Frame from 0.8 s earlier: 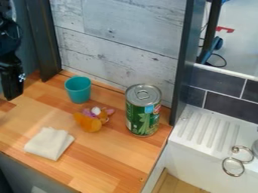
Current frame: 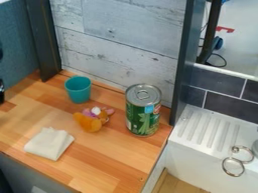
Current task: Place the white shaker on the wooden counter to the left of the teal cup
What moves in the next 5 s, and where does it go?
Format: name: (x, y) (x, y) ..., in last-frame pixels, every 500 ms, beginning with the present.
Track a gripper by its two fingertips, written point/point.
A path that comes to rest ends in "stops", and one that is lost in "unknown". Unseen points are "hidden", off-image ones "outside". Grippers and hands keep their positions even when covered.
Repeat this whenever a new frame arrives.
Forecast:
white shaker: hidden hidden hidden hidden hidden hidden hidden hidden (25, 81) (35, 88) (39, 91)
black robot gripper: (0, 104)/(0, 93) outside outside outside outside outside outside outside (28, 85)/(16, 81) (38, 93)/(26, 88) (43, 83)/(26, 75)

